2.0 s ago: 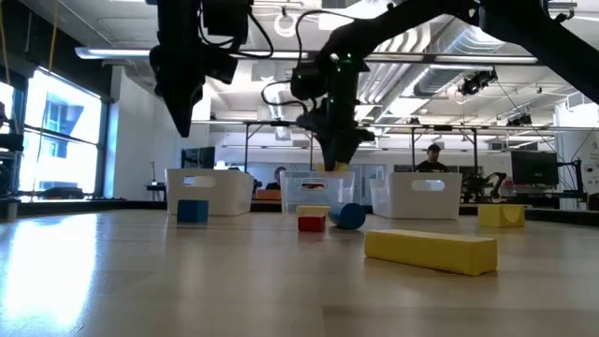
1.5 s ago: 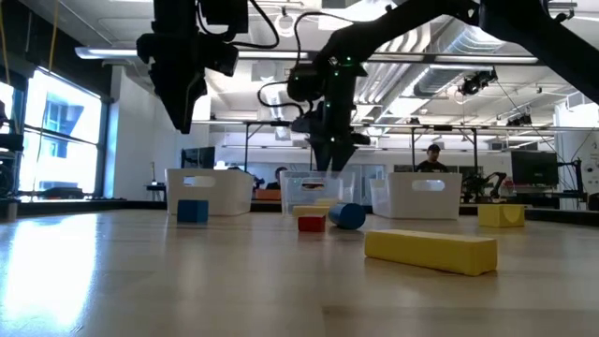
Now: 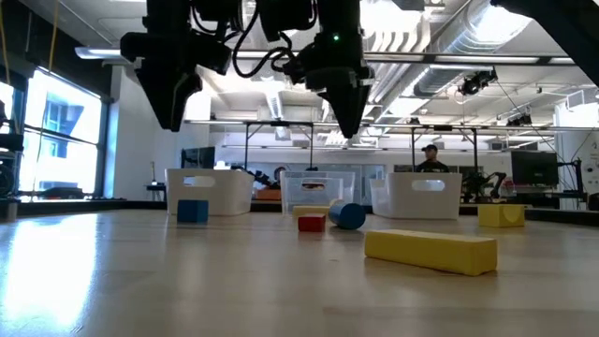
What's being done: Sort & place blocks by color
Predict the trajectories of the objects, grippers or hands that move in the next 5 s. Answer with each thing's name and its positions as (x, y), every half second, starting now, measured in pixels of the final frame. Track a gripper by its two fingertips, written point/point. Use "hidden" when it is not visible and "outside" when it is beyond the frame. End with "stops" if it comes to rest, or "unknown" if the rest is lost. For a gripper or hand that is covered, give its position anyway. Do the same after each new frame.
blue block: hidden hidden hidden hidden hidden hidden hidden hidden hidden (596, 134) (595, 121)
robot's left gripper: (175, 131)/(166, 130) (174, 131)/(165, 129) (174, 131)/(165, 129) (178, 131)/(169, 128) (182, 130)/(173, 128) (190, 130)/(180, 128) (202, 129)/(194, 127) (207, 128)/(199, 126) (207, 128)/(199, 126) (207, 128)/(199, 126) (219, 125)/(213, 123)
robot's right gripper: (349, 136)/(354, 133) (349, 129)/(352, 126) (372, 122)/(371, 118) (495, 101)/(495, 99) outside outside outside outside outside outside outside

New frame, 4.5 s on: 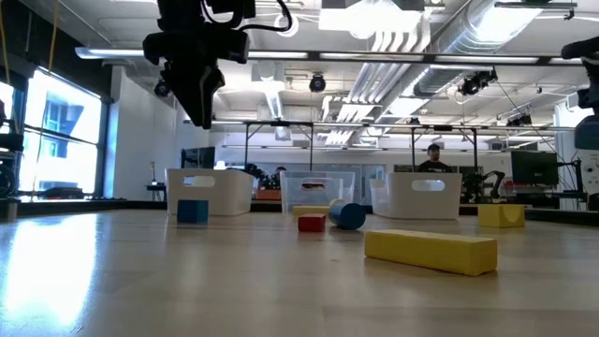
blue block: (596, 134) (595, 121) (544, 153) (470, 132) (433, 139) (417, 146) (420, 178) hidden hidden hidden hidden
robot's left gripper: (207, 128)/(199, 126) (219, 125)/(213, 123) (218, 125)/(214, 123) (217, 124)/(213, 121) (213, 117)/(204, 112) (179, 119)/(161, 118) (190, 144)/(173, 145) (249, 102)/(226, 96) (226, 121)/(209, 129) (214, 98)/(205, 103) (216, 92)/(212, 95)
robot's right gripper: outside outside (527, 163)/(544, 164) (452, 134)/(464, 133) (427, 147)/(436, 144) (408, 153)/(417, 151) (403, 155)/(415, 154) (384, 150)/(402, 152) (358, 108)/(375, 122) (321, 9)/(333, 44) outside

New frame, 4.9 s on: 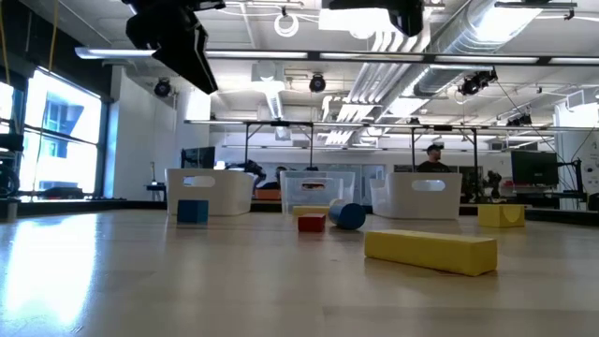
long yellow block: (431, 252) (431, 252) (431, 252) (431, 252) (431, 252) (431, 252) (431, 251) (365, 193) (329, 138) (324, 130) (322, 153)
robot's left gripper: (216, 90)/(211, 93) (217, 93)/(214, 97) (220, 92)/(217, 96) (220, 93)/(217, 96) (220, 93)/(217, 96) (219, 93)/(217, 96) (219, 94)/(217, 95) (213, 99)/(208, 95) (174, 115)/(167, 113) (172, 115)/(165, 113) (168, 116)/(161, 113)
robot's right gripper: outside/(329, 1) outside outside/(311, 3) (334, 53)/(367, 83) (365, 150)/(397, 163) (428, 255)/(459, 248) (449, 288)/(463, 281) (369, 213)/(382, 209) (339, 139)/(347, 134) (325, 132)/(331, 128) (313, 165)/(320, 164)

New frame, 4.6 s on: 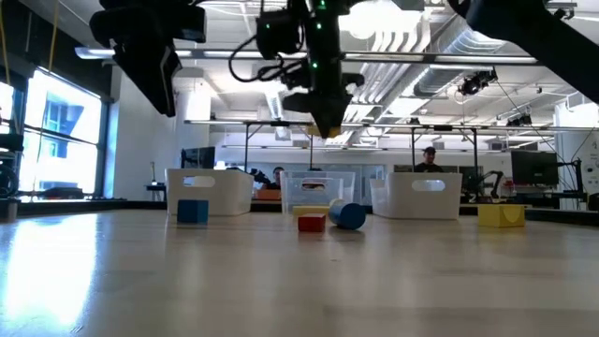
long yellow block: (324, 131) (322, 158) (320, 185) (318, 212) stops
robot's left gripper: (172, 115)/(165, 113) (164, 116)/(157, 114) (156, 110)/(143, 107) stops
robot's right gripper: (326, 137)/(332, 133) (312, 171)/(319, 171) (316, 175)/(327, 176) (305, 159)/(321, 162) (314, 154)/(329, 156) (333, 148)/(342, 148) (395, 160)/(395, 153) (446, 153)/(454, 147) (378, 145)/(404, 149) (325, 133)/(353, 141) (327, 172)/(356, 175)

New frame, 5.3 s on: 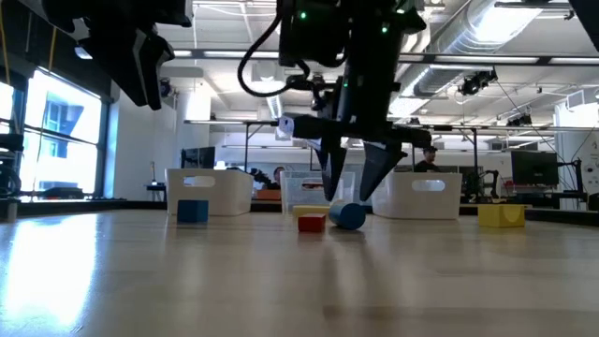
blue cylinder block: (347, 215) (356, 216) (378, 197) (398, 159) (414, 144) hidden hidden hidden hidden hidden hidden
robot's left gripper: (157, 108)/(143, 105) (157, 108)/(143, 105) (158, 107)/(144, 105) (169, 103)/(157, 99) (167, 104)/(158, 99) (167, 104)/(158, 99) (167, 104)/(158, 99) (167, 104)/(158, 99) (168, 104)/(159, 99) (178, 99)/(169, 93) (181, 98)/(173, 91)
robot's right gripper: (331, 199)/(361, 199) (344, 227)/(367, 224) (367, 223)/(378, 219) (398, 164)/(406, 159) (411, 149)/(418, 144) (420, 163)/(430, 154) (417, 165)/(425, 156) (437, 164)/(437, 158) (522, 149)/(501, 150) outside/(594, 139) outside

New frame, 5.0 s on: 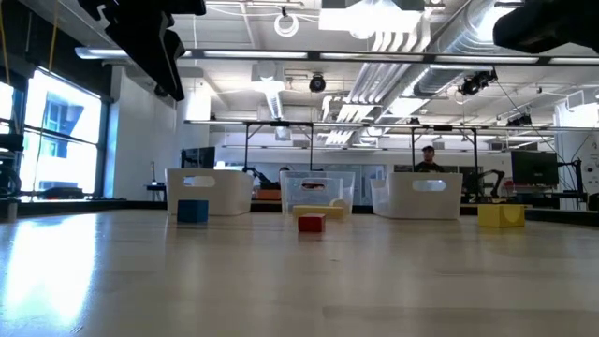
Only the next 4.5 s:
robot's left gripper: (181, 98)/(173, 91) (183, 97)/(176, 89) (185, 96)/(177, 88) (185, 96)/(177, 88) (185, 96)/(177, 88) (185, 96)/(177, 89) (185, 96)/(177, 89) (185, 96)/(177, 89) (204, 85)/(195, 76) (260, 24)/(252, 5)
robot's right gripper: outside outside outside outside outside outside (506, 233)/(494, 223) (388, 93)/(387, 90) (337, 9)/(339, 8) outside

